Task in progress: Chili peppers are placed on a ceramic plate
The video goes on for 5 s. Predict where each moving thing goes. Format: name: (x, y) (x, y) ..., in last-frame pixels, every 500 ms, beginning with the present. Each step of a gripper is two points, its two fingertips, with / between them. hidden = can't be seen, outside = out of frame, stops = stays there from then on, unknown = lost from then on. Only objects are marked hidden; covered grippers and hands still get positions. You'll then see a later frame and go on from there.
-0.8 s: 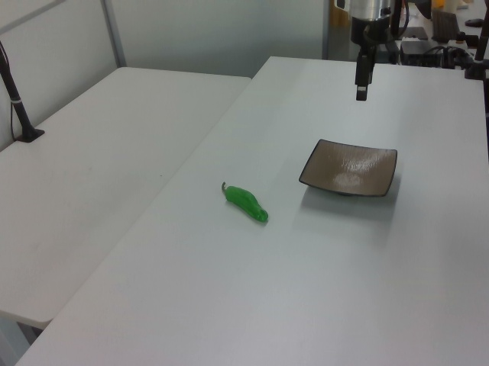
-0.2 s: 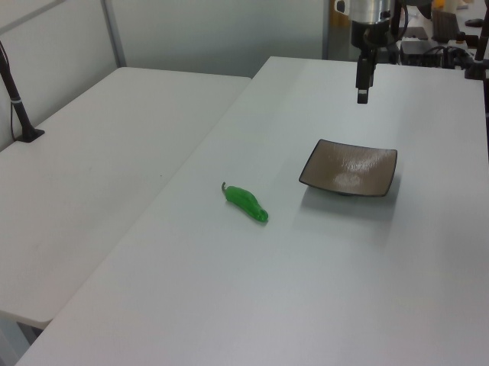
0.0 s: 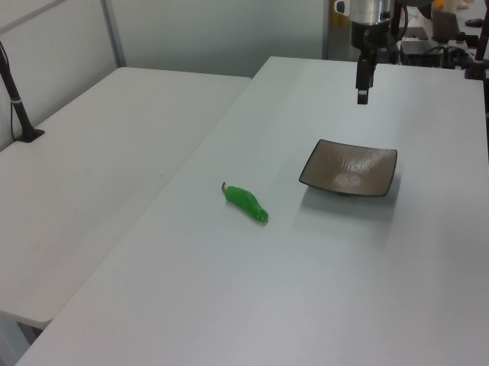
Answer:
green chili pepper: (245, 202) (245, 202) (245, 202) (245, 202) (245, 202) (245, 202) (245, 202) (245, 202) (245, 202) (244, 202) (241, 189)
gripper: (369, 88)/(363, 104) (365, 98)/(361, 114) (347, 108)/(336, 123) (320, 119)/(299, 130) (296, 143)/(272, 156) (275, 160)/(248, 171) (261, 175)/(233, 185) (260, 188)/(232, 198) (259, 194)/(234, 204) (246, 200)/(235, 204) (244, 191)/(233, 194)

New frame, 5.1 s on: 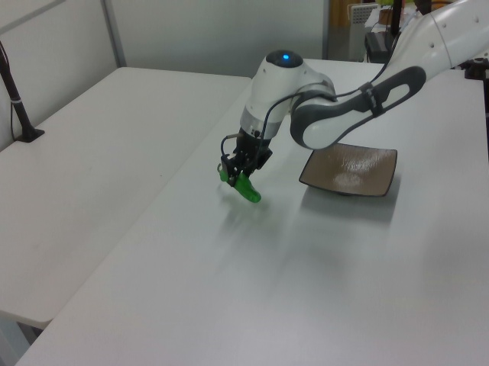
green chili pepper: (240, 184) (259, 168) (295, 139) (336, 125) (355, 136) (354, 174) (351, 178) stops
gripper: (243, 183)/(232, 186) (261, 167)/(251, 171) (293, 139)/(285, 145) (335, 124)/(329, 130) (354, 134)/(348, 141) (361, 130)/(348, 148) (356, 120)/(343, 138) (365, 95)/(358, 116) (370, 83)/(362, 103) (368, 76)/(357, 90) (367, 73)/(355, 86)

